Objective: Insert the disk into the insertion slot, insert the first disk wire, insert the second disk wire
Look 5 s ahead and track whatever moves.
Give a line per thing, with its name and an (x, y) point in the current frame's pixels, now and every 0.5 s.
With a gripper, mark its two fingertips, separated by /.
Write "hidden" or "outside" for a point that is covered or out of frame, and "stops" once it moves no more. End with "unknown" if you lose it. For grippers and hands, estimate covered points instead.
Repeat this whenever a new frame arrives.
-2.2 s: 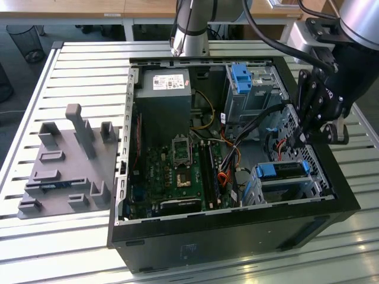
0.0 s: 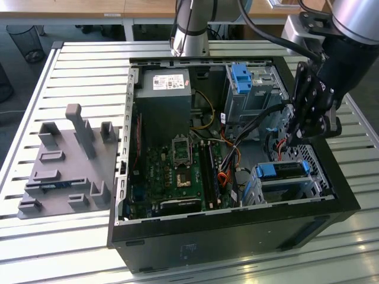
black disk power connector with red and orange wires: (290, 142) (290, 143) (291, 143) (291, 144) (291, 144) (291, 144) (291, 144) (291, 145) (292, 147) (292, 149) (292, 152)
black two-finger gripper: (289, 138)/(291, 145) (289, 139)/(292, 146) (290, 140)/(292, 146) (290, 140)/(292, 147) (290, 141)/(293, 147) (290, 141)/(293, 147) (290, 141)/(293, 147) (290, 142)/(293, 148) (290, 143)/(293, 150) (291, 145)/(293, 152) (291, 149)/(294, 155)

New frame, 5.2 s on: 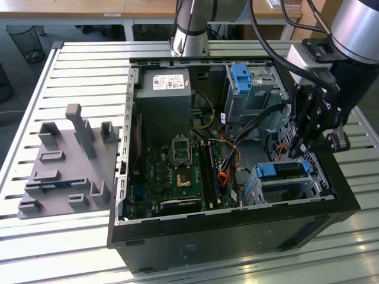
black disk power connector with red and orange wires: (293, 154) (293, 156) (293, 158) (293, 160) stops
black two-finger gripper: (291, 150)/(294, 157) (292, 153)/(294, 159) (292, 155)/(294, 161) (292, 157)/(294, 163) stops

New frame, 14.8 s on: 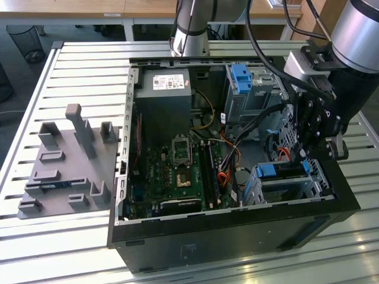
black two-finger gripper: (293, 152)/(297, 164) (294, 151)/(297, 164) (294, 151)/(297, 163) (294, 151)/(297, 163) (292, 151)/(295, 163) (290, 151)/(293, 163) (288, 151)/(291, 164) (287, 151)/(290, 163) (287, 148)/(291, 161) (285, 146)/(288, 159) (282, 144)/(285, 157)

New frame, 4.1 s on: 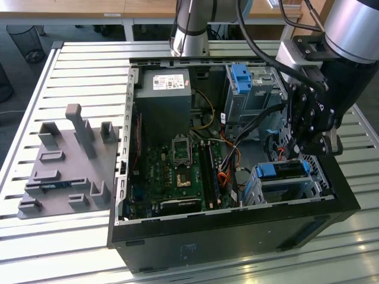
black two-finger gripper: (287, 148)/(291, 160) (284, 146)/(288, 158) (282, 144)/(285, 156) (279, 142)/(282, 155) (276, 140)/(279, 153) (274, 137)/(277, 149) (273, 134)/(276, 146) (271, 130)/(274, 142) (269, 127)/(272, 139) (269, 129)/(272, 141) (268, 130)/(271, 142)

